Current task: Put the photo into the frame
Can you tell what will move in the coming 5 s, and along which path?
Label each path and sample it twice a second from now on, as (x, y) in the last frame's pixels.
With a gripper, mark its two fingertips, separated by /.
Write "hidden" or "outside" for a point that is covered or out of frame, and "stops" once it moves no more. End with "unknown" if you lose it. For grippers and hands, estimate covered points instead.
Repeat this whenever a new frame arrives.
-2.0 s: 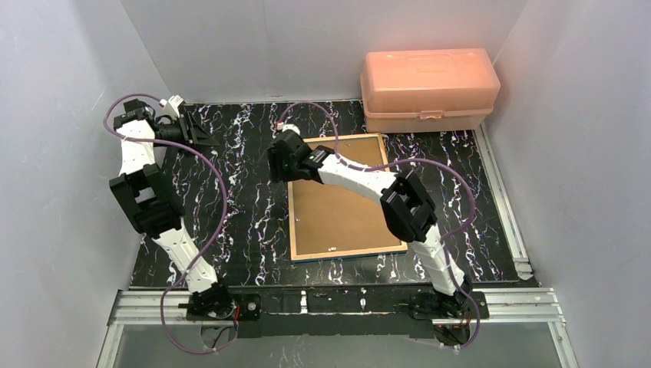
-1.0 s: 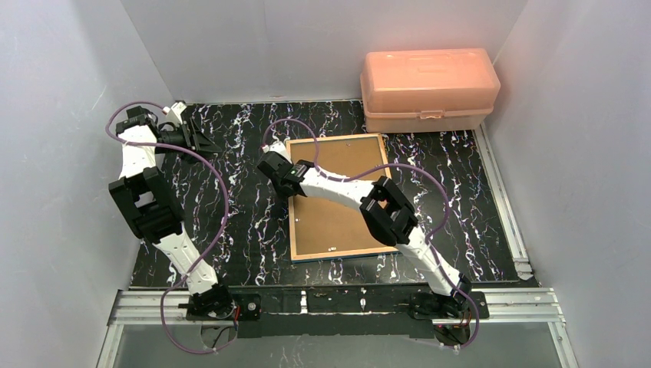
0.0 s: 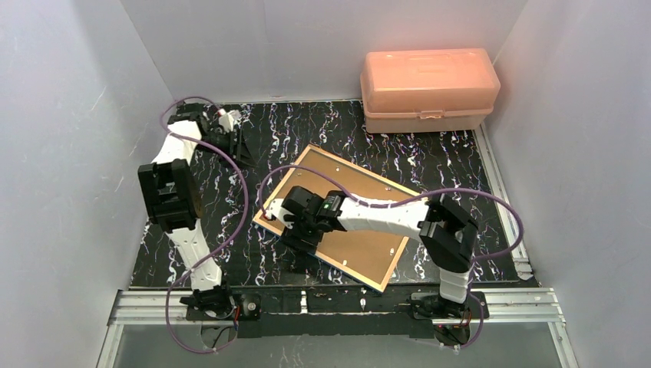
robot's left gripper: (251, 167)/(257, 165) (269, 181)/(275, 180) (277, 190)/(279, 189) (276, 196)/(276, 195) (272, 210)/(272, 210) (273, 210)/(276, 209) (273, 204)/(276, 202) stops
robot's right gripper: (304, 250)/(311, 231) (362, 197)/(389, 200) (391, 210)/(415, 224) (389, 217)/(412, 233) (387, 189)/(411, 202) (335, 168)/(356, 176) (289, 175)/(305, 184) (277, 180)/(293, 189) (275, 181)/(290, 191) (272, 181)/(286, 190) (269, 181)/(282, 189)

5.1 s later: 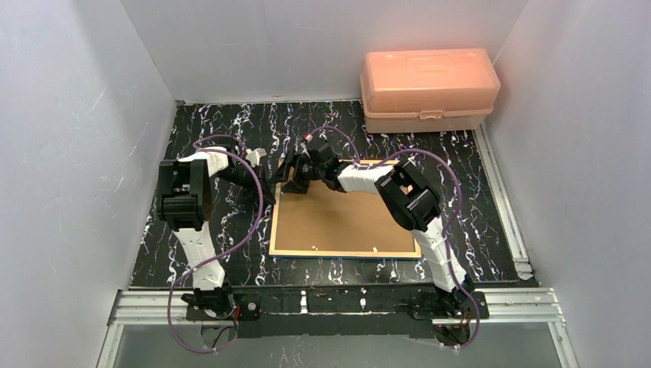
wooden picture frame: (345, 206) (345, 206) (345, 206) (344, 206) (335, 201) (312, 197) (312, 197) (311, 199) (314, 203) (319, 205) (320, 205)
robot's left gripper: (276, 202)/(276, 202) (276, 202)/(276, 202) (263, 195)/(265, 195) (269, 219)/(269, 219) (266, 226)/(266, 226) (260, 225)/(264, 228) (238, 167)/(242, 168) (243, 176)/(245, 176) (251, 207)/(252, 207) (259, 217)/(261, 216) (253, 215)/(259, 214)
robot's right gripper: (269, 181)/(281, 189) (268, 176)/(281, 183) (338, 159)/(360, 167) (398, 179)/(421, 193) (376, 167)/(398, 179) (342, 150)/(365, 157) (363, 185)/(387, 196) (356, 218)/(375, 233) (360, 182)/(379, 197) (362, 169)/(383, 182) (304, 186)/(325, 194)

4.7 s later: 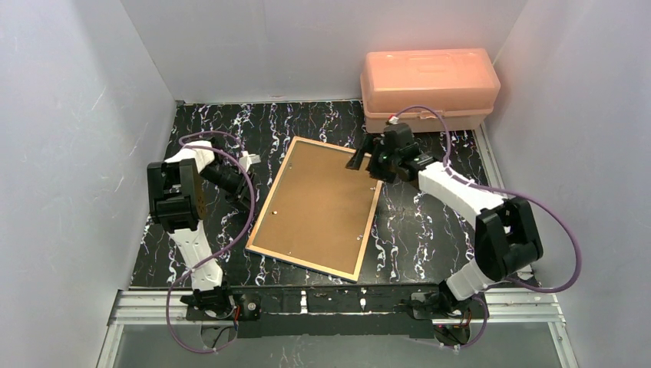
robot's right gripper: (347, 165)/(370, 175) (283, 201)/(302, 211) (262, 197)/(278, 210) (260, 203)/(276, 216) (257, 202)/(274, 214) (257, 202)/(276, 213) (256, 199)/(274, 209) (254, 198)/(271, 208) (255, 199)/(273, 207) (255, 199)/(272, 207) (261, 196)/(278, 203)

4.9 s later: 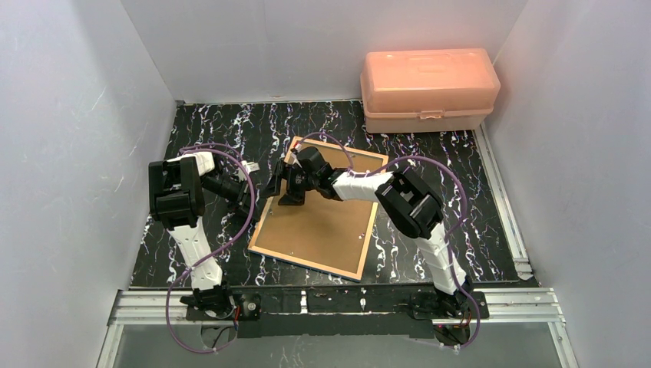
robot's right gripper: (261, 196)/(278, 203) (255, 206)/(272, 212) (254, 207)/(271, 211) (255, 208)/(271, 211) (256, 211)/(271, 211) (257, 205)/(272, 205) (258, 206)/(272, 206) (258, 208)/(272, 207) (261, 211)/(275, 211) stops

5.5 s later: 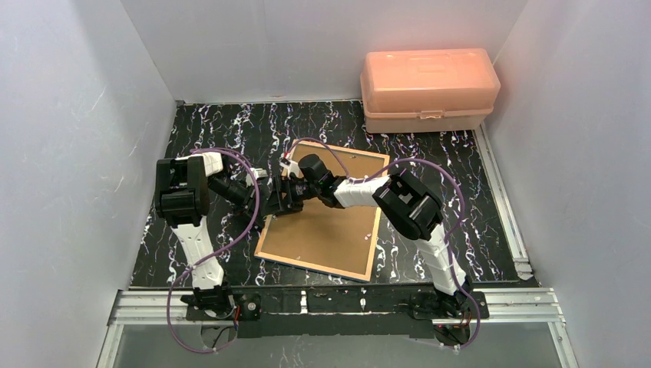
robot's left gripper: (265, 227)/(265, 227) (265, 227)/(265, 227) (265, 227)/(265, 227) (264, 228)/(264, 228) (263, 179)/(268, 177) (277, 183)/(279, 182) (279, 183)/(279, 183) (279, 183)/(279, 183) (280, 183)/(280, 183) stops
robot's right gripper: (261, 214)/(274, 214) (261, 215)/(274, 215) (260, 216)/(273, 216) (260, 215)/(273, 214) (288, 172)/(305, 175) (284, 164)/(301, 169) (280, 158)/(296, 163) (273, 162)/(288, 166) (275, 160)/(290, 165) (283, 163)/(298, 167) (280, 166)/(296, 169)

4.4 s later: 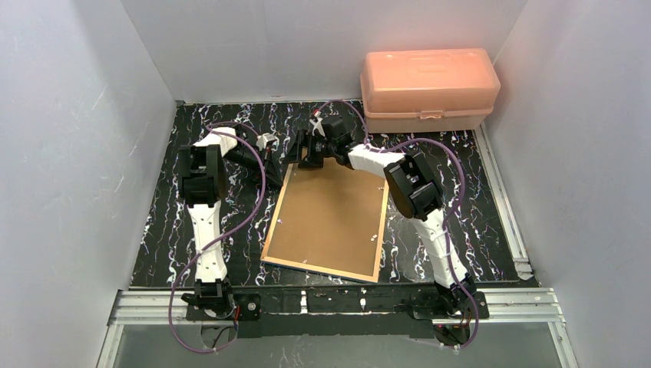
robot's right gripper: (283, 161)/(298, 166) (280, 166)/(296, 169) (280, 167)/(294, 171) (281, 169)/(295, 172) (280, 169)/(292, 172) (280, 171)/(291, 174) (282, 170)/(295, 170) (284, 174)/(296, 173) stops

